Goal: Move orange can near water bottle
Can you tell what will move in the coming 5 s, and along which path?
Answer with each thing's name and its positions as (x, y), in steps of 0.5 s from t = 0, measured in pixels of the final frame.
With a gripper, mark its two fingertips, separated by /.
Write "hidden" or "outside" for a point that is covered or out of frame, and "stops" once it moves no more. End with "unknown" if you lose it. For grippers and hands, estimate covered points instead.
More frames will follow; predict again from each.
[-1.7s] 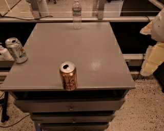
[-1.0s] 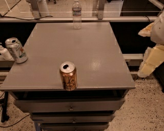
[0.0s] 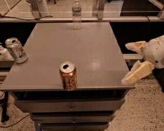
orange soda can: (68, 76) (68, 76) (68, 76) (68, 76) (68, 76) (68, 76) (68, 76) (68, 76) (68, 75) (69, 73) (75, 67)
robot gripper with yellow fingers: (126, 46)/(123, 82) (110, 49)/(105, 87) (102, 51)/(97, 89) (98, 54)/(91, 92) (89, 58)/(82, 94) (80, 57)/(73, 91) (75, 59)/(67, 92) (72, 62)/(64, 92) (68, 65)/(62, 87) (66, 67)/(62, 82) (72, 62)/(69, 76)

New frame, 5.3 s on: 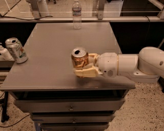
orange soda can: (80, 62) (88, 55) (95, 47) (103, 39) (113, 30) (110, 26) (105, 23) (99, 22) (95, 21) (93, 20) (91, 20)
robot gripper with yellow fingers: (78, 57)/(75, 72) (85, 49)/(82, 64) (92, 42)/(89, 56) (101, 34)/(96, 48) (112, 26)/(105, 37) (109, 22)/(103, 31) (104, 19)/(99, 28) (98, 19)/(94, 26) (94, 18)/(90, 25) (91, 18)/(88, 24) (90, 18)/(86, 25)

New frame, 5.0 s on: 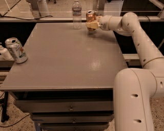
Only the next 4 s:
robot gripper with yellow fingers: (90, 18)/(86, 25) (89, 18)/(85, 24) (88, 18)/(84, 24) (89, 17)/(84, 25) (90, 16)/(83, 27) (95, 14)/(86, 27) (109, 10)/(95, 24) (120, 4)/(105, 22) (130, 0)/(114, 22)

